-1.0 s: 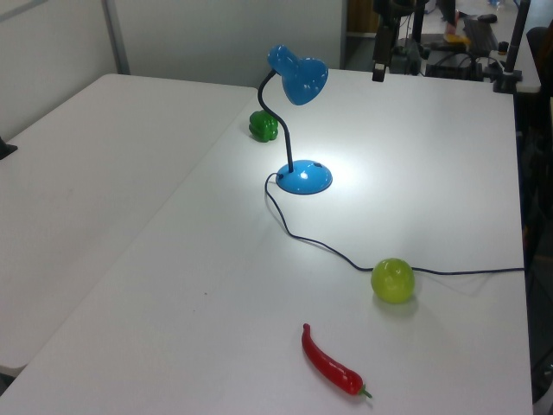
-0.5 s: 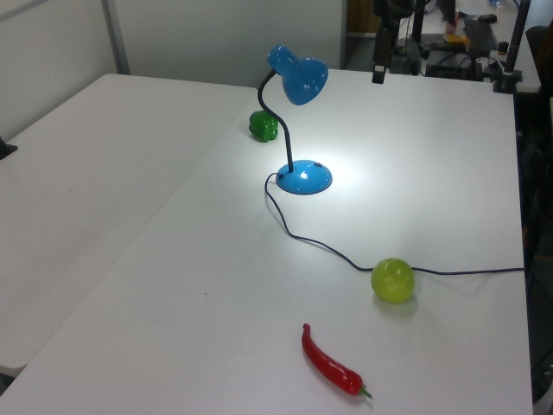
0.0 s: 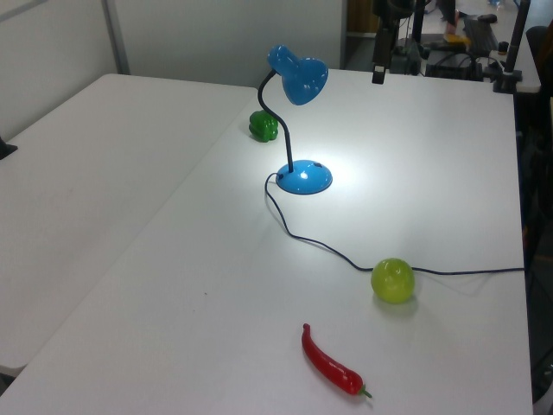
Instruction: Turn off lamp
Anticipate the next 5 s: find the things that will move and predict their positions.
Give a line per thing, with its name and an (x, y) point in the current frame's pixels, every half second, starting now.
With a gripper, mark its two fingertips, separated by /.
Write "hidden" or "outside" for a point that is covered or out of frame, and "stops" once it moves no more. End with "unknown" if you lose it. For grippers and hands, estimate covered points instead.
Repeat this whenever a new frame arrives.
gripper: (383, 68)/(376, 82) (379, 80)/(377, 85) (379, 85)/(379, 86) (387, 105)/(387, 105) (396, 124)/(395, 124) (396, 138)/(396, 138) (376, 143)/(376, 143) (354, 148)/(353, 148) (336, 149)/(336, 149) (318, 159)/(318, 159) (317, 164)/(317, 164)

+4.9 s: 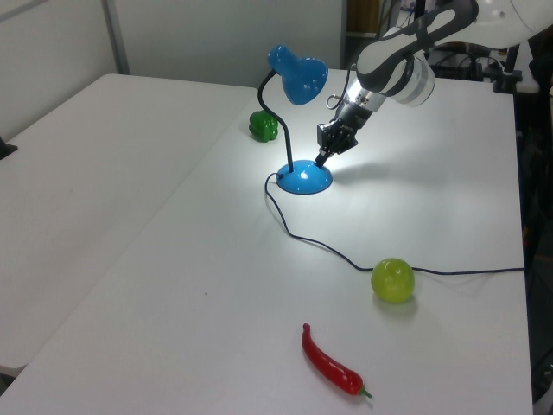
gripper: (317, 164)/(317, 164) (317, 164)/(317, 164) (317, 164)/(317, 164) (320, 165)/(320, 165) (323, 159)/(323, 159) (349, 152)/(348, 152) (399, 124)/(388, 126) (420, 74)/(408, 75) (429, 42)/(409, 40) (418, 44)/(400, 49) (388, 65)/(377, 81)

